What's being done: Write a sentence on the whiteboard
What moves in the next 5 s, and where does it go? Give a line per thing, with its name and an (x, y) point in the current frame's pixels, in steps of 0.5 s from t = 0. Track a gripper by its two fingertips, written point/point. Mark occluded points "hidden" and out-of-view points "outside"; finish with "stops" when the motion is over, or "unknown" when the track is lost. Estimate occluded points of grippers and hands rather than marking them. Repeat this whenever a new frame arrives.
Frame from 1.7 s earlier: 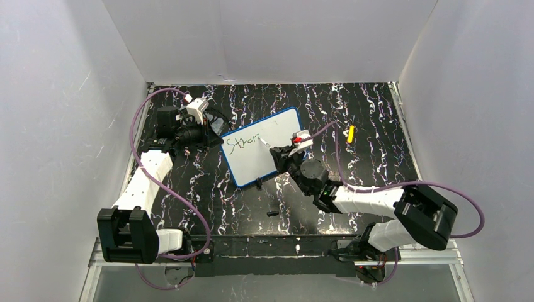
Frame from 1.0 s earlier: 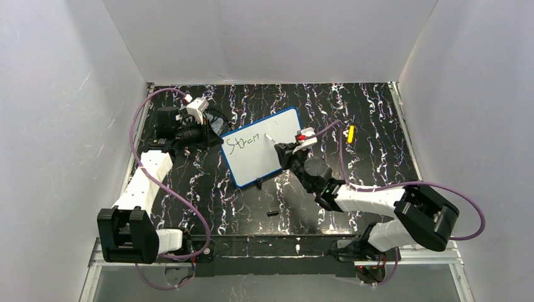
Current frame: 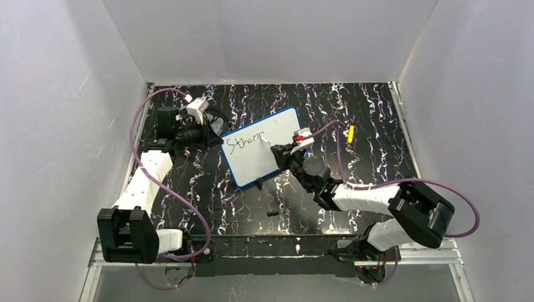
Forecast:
white marker pen: (270, 146) (271, 143) (272, 141) (273, 145) (273, 151) (270, 149) (279, 140) (292, 134) (292, 135) (290, 132) (288, 132)
robot's right gripper: (273, 145)/(275, 145) (275, 146)/(277, 145) (274, 141)/(276, 141) (276, 146)/(279, 146) (275, 152)/(277, 151) (272, 150)/(274, 149) (281, 142)/(283, 141) (294, 137)/(296, 136) (295, 135)/(297, 134) (292, 131)/(294, 130) (291, 132)/(293, 132)

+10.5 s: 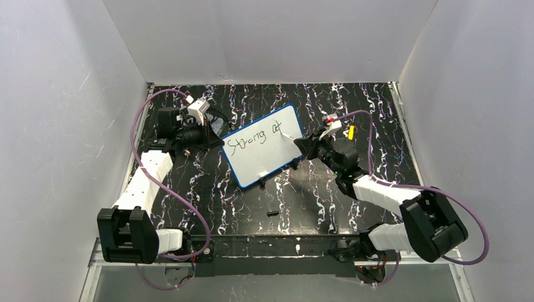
white marker pen: (293, 139) (295, 137) (288, 131) (260, 159) (253, 166) (251, 168) (252, 166) (252, 168) (252, 171) (255, 168) (254, 165)
robot's right gripper: (296, 139)/(298, 138) (298, 136)/(299, 136) (293, 128)/(295, 127) (260, 159)/(262, 158) (254, 167)/(256, 165) (254, 166)/(255, 165) (255, 164)/(257, 162) (252, 163)/(254, 162) (255, 170)/(256, 168) (258, 165)/(260, 164) (255, 164)/(257, 163)

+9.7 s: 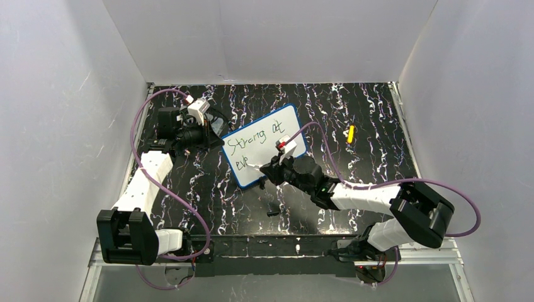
white marker pen: (259, 168) (262, 165) (260, 162) (259, 161) (260, 161) (262, 162) (264, 162) stops
robot's right gripper: (261, 167)/(263, 165) (265, 163)/(267, 161) (261, 160)/(263, 158) (261, 159)/(263, 158) (265, 163)/(267, 162) (265, 164)/(267, 163) (266, 161)/(268, 160) (268, 161)/(270, 160) (266, 160)/(267, 159) (271, 163)/(273, 162) (272, 160)/(274, 159)

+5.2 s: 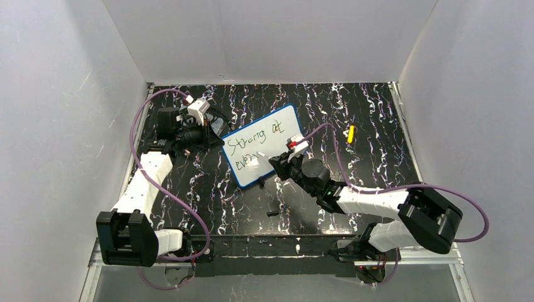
white marker pen: (268, 159) (268, 158) (269, 165) (267, 173) (267, 173) (270, 168) (272, 162) (274, 157) (276, 154) stops
robot's right gripper: (270, 158)/(272, 157) (270, 157)/(272, 156) (271, 164)/(273, 163) (268, 172)/(270, 171) (269, 173)/(271, 172) (273, 167)/(275, 166) (283, 159)/(285, 157) (279, 157)/(281, 156) (278, 153)/(280, 152) (281, 148)/(283, 148) (279, 149)/(281, 148)

